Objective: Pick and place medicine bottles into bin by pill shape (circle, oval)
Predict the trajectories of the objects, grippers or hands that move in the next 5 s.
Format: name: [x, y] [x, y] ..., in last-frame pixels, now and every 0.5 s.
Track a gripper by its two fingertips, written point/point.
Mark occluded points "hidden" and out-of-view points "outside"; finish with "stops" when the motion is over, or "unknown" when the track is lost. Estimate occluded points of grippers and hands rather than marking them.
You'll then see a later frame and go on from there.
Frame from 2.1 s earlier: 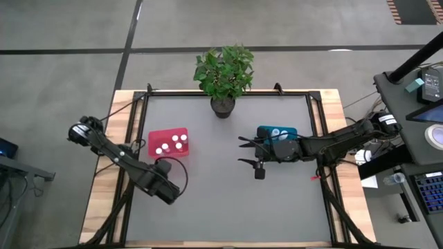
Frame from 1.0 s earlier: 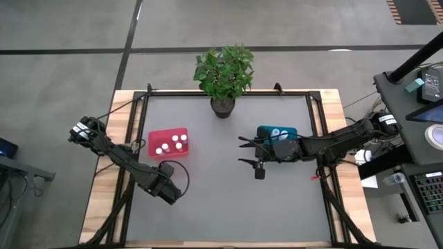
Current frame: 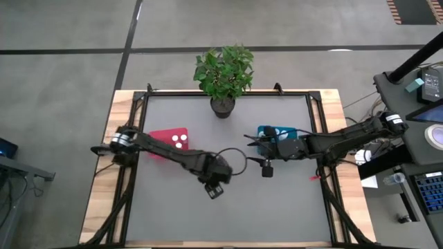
robot's left gripper: [206, 177]/[211, 185] [219, 164]/[222, 172] [219, 161]/[222, 169] [218, 160]/[223, 171] [219, 151]/[223, 165] [226, 168]/[226, 185] [211, 158]/[213, 175] [203, 151]/[205, 168] stops
robot's right gripper: [246, 157]/[247, 146] [254, 154]/[255, 143] [254, 154]/[255, 143] [254, 154]/[255, 143] [253, 154]/[254, 143] [246, 157]/[247, 146] [234, 161]/[235, 149] [221, 172]/[223, 156] [221, 175]/[223, 160] stops

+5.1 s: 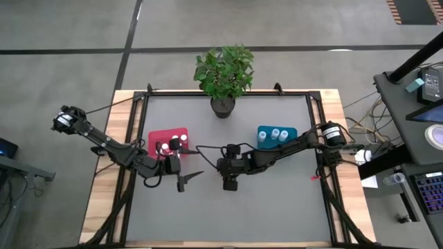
amber medicine bottle with white cap: hidden hidden hidden [261, 146] [276, 139] hidden hidden hidden hidden [286, 134] hidden
robot's left gripper: [201, 153]/[204, 170] [201, 153]/[204, 170] [201, 153]/[204, 170] [201, 153]/[204, 170] [201, 153]/[204, 170] [201, 153]/[204, 170] [201, 153]/[204, 170] [201, 153]/[204, 170] [201, 152]/[204, 169] [204, 134]/[207, 151] [197, 100]/[203, 114]
robot's right gripper: [220, 173]/[221, 163] [220, 172]/[221, 163] [233, 163]/[235, 153] [257, 148]/[262, 140] [274, 139]/[281, 134] [272, 140]/[279, 135] [271, 142]/[279, 137] [270, 139]/[277, 134] [276, 134]/[284, 129] [280, 137]/[287, 131] [284, 133]/[291, 127]

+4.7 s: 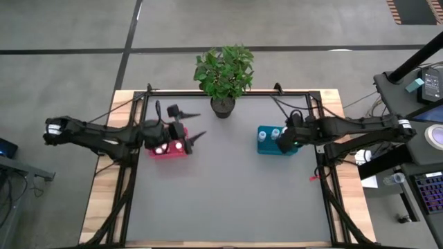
amber medicine bottle with white cap: [286, 134] hidden hidden [284, 136] [279, 139] stops
robot's left gripper: [201, 117]/[206, 132] [192, 87]/[200, 100] [180, 73]/[190, 86] [173, 65]/[185, 77] [173, 65]/[185, 77] [173, 65]/[185, 77] [190, 83]/[199, 97] [200, 134]/[200, 150] [185, 142]/[185, 153] [173, 143]/[173, 147] [172, 145]/[172, 148]
robot's right gripper: [282, 135]/[289, 130] [283, 132]/[290, 127] [287, 138]/[295, 133] [281, 136]/[288, 131] [275, 141]/[281, 135] [272, 143]/[278, 136] [272, 142]/[279, 133] [260, 138]/[264, 126] [264, 145]/[264, 132] [278, 145]/[279, 133] [289, 143]/[290, 133]

